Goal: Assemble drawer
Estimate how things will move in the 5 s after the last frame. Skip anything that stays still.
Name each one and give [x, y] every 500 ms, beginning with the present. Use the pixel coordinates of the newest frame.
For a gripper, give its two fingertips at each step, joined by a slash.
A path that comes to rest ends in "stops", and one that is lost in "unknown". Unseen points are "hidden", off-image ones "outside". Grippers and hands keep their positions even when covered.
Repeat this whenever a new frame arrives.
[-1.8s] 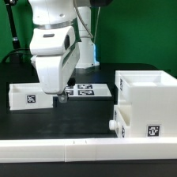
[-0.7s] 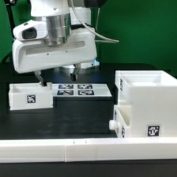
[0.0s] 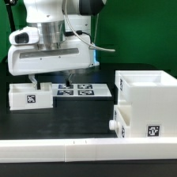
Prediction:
white drawer with knob: [31, 96] [31, 96] [31, 96] [32, 96] [35, 95] [46, 92] [52, 93] [58, 93] [62, 93] [70, 98] [73, 100]
gripper: [40, 89]/[65, 86] [40, 96]/[65, 94] [38, 97]/[63, 95] [49, 97]/[52, 96] [50, 97]/[51, 96] [65, 89]/[66, 89] [67, 89]/[68, 89] [63, 90]/[64, 89] [61, 89]/[61, 88] [62, 93]/[62, 92] [64, 96]/[64, 95]

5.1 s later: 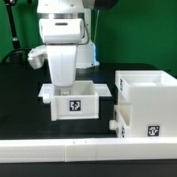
white drawer with knob: [74, 100] [88, 102] [93, 103] [99, 105] [102, 106] [103, 106] [105, 106] [106, 107] [108, 108] stops
gripper: [64, 96]/[64, 95] [81, 98]/[81, 97] [81, 99]/[81, 98] [87, 101]/[87, 100] [90, 101]/[90, 101] [90, 102]/[90, 101] [93, 102]/[93, 101] [93, 103]/[93, 102] [95, 103]/[95, 103] [95, 103]/[94, 103] [97, 97]/[93, 87]

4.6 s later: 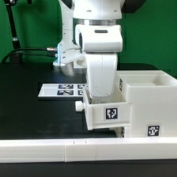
white drawer with knob: [108, 107] [108, 107] [108, 107] [108, 107] [110, 107] [114, 106] [117, 106] [120, 106] stops
gripper: [95, 103]/[94, 102] [95, 94]/[91, 83] [59, 83]/[57, 72] [50, 96]/[47, 83] [58, 109]/[56, 92] [77, 107]/[76, 90] [82, 108]/[85, 89] [84, 108]/[88, 89] [84, 107]/[90, 88] [68, 106]/[68, 88] [70, 105]/[69, 88]

